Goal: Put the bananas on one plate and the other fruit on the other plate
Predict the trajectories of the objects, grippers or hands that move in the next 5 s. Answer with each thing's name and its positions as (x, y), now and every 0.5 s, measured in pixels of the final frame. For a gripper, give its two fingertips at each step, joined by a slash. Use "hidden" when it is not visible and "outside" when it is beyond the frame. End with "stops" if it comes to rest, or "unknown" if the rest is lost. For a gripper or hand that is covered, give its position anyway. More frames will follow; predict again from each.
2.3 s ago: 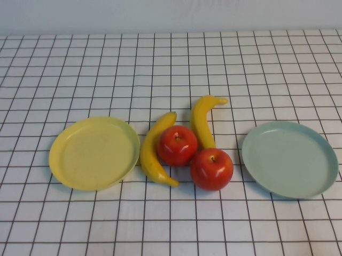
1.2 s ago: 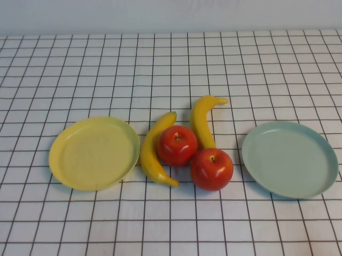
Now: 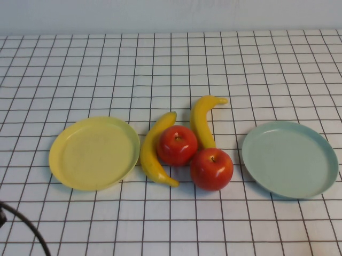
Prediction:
robot's left gripper: outside (28, 142)/(28, 142) (109, 126)/(109, 126) (131, 128)/(146, 143) (145, 132)/(152, 153) (158, 114)/(169, 140) (170, 126)/(181, 156) (180, 132)/(185, 164) (181, 123)/(189, 154) (174, 122)/(184, 151) (170, 122)/(180, 151)

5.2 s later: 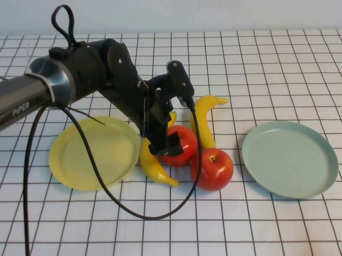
red apple: (177, 146) (180, 146) (182, 141) (181, 132) (173, 126) (114, 123) (85, 136) (83, 139) (81, 139) (81, 139) (69, 151)
robot's left gripper: (170, 124)/(180, 153) (173, 130)/(183, 158) (176, 131)/(187, 158) (176, 128)/(187, 155) (170, 109)/(180, 135) (100, 106)/(120, 121) (72, 124)/(94, 133) (70, 126)/(91, 137) (70, 127)/(92, 137) (69, 127)/(93, 138) (64, 115)/(89, 126)

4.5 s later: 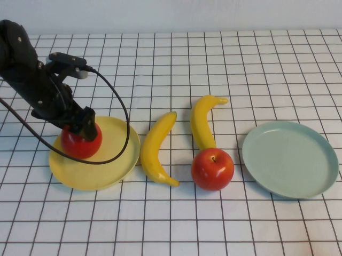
red apple: (81, 139) (69, 151) (64, 142) (63, 144) (63, 150) stops
red apple: (213, 169) (213, 169) (213, 169) (213, 169) (213, 169) (213, 169) (213, 168) (213, 167) (213, 167) (196, 152) (175, 134)
robot's left gripper: (69, 127)/(93, 138) (64, 115)/(89, 126) (62, 85)/(72, 91) (144, 109)/(146, 114) (197, 146)/(212, 170) (200, 141)/(214, 173) (206, 148)/(221, 180) (207, 150)/(225, 180) (207, 151)/(225, 181) (206, 146)/(225, 176) (181, 116)/(205, 144)

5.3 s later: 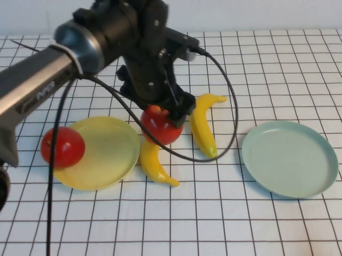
red apple: (63, 147) (63, 147) (56, 150) stops
red apple: (162, 124) (115, 110) (97, 139) (97, 140) (97, 141) (98, 142) (99, 143) (102, 145) (102, 135) (101, 127) (98, 133)
yellow plate: (95, 153) (95, 153) (88, 155) stops
robot's left gripper: (151, 108)/(181, 125) (102, 96)/(133, 107) (83, 125)/(113, 135) (84, 128)/(114, 137) (85, 128)/(113, 138) (85, 129)/(113, 140) (87, 131)/(115, 141) (89, 132)/(117, 141) (88, 130)/(116, 141) (87, 112)/(115, 123) (84, 112)/(113, 123)

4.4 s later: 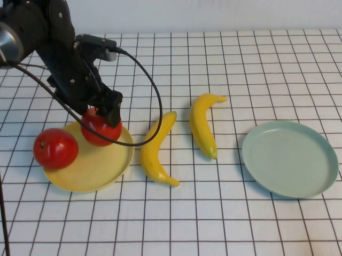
red apple: (101, 126) (99, 131) (96, 137) (95, 137) (93, 137) (94, 137) (99, 135) (98, 133) (94, 126) (86, 127) (84, 139)
robot's left gripper: (88, 112)/(116, 123) (85, 112)/(113, 123) (83, 123)/(111, 134) (83, 123)/(111, 134) (84, 123)/(111, 135) (87, 124)/(115, 134) (84, 123)/(112, 129) (83, 120)/(111, 127) (80, 116)/(109, 123) (66, 116)/(99, 127) (65, 135)/(100, 145)

